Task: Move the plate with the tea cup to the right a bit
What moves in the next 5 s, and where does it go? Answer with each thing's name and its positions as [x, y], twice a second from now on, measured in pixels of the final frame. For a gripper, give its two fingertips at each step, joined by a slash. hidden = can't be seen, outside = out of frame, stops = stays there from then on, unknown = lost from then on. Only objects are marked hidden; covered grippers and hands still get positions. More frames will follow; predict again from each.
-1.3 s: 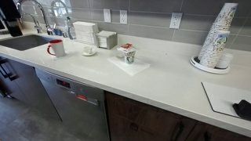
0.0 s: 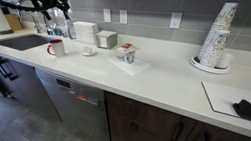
gripper: [68, 19]/[51, 20] [75, 24]/[61, 25] [76, 24]/[62, 25] [81, 25]/[69, 26] [87, 34]/[76, 35] [89, 41]/[78, 43] [89, 44]/[79, 46] [90, 47]/[80, 49] [91, 48]/[81, 50] [92, 49]/[82, 51] [93, 50]/[83, 52]

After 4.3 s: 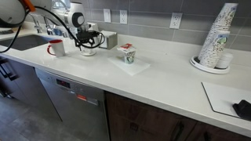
white saucer: [89, 53] [89, 53] [89, 54] [90, 55] [92, 56] [96, 57] [99, 58] stops
small white tea cup: [88, 50] [88, 51] [89, 51] [89, 52] [92, 53] [95, 54] [99, 55] stops
gripper: [92, 49]/[82, 51] [93, 49]/[83, 52] [94, 50]/[83, 52] [94, 51]/[84, 53] [96, 51]/[86, 53] [100, 52]/[90, 54] [104, 54]/[94, 56] [105, 54]/[95, 56] [102, 49]/[92, 51] [95, 42]/[83, 43] [89, 38]/[78, 38]

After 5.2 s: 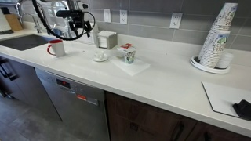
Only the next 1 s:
gripper: [89, 37]/[79, 37] [86, 36]/[74, 35] [76, 32]/[62, 31]

